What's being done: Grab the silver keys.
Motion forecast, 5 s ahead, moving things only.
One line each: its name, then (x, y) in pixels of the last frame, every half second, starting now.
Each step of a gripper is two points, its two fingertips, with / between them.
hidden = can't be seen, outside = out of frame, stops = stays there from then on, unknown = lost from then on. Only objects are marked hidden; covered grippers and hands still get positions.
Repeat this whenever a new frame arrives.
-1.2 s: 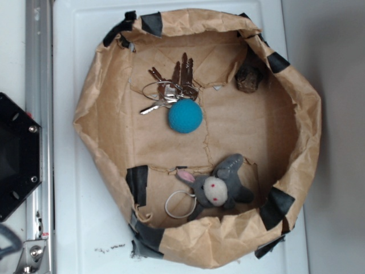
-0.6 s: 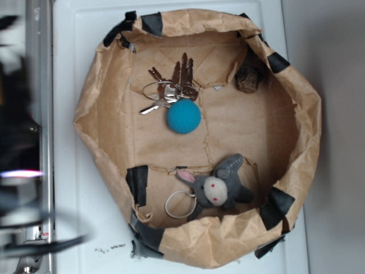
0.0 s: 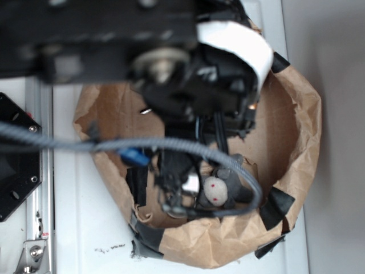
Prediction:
black robot gripper: (167, 98)/(224, 104) (137, 70)/(188, 79) (139, 66)/(189, 75) (157, 80)/(204, 90) (170, 86)/(216, 100) (171, 79)/(216, 94) (168, 69)/(212, 82) (165, 60)/(209, 72) (157, 60)/(200, 72) (146, 71)/(187, 83) (148, 79)/(188, 90)

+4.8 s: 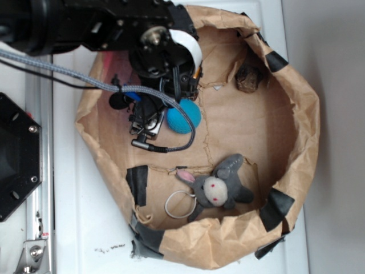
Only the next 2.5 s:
bunch of silver keys: (172, 87) hidden hidden hidden hidden (181, 67)
blue ball: (184, 116) (184, 116) (185, 118) (185, 119) (192, 118) (198, 117)
black robot gripper: (147, 79)/(187, 90) (151, 79)/(189, 89) (159, 80)/(193, 90) (169, 80)/(182, 84) (172, 69)/(184, 72) (175, 58)/(187, 60)

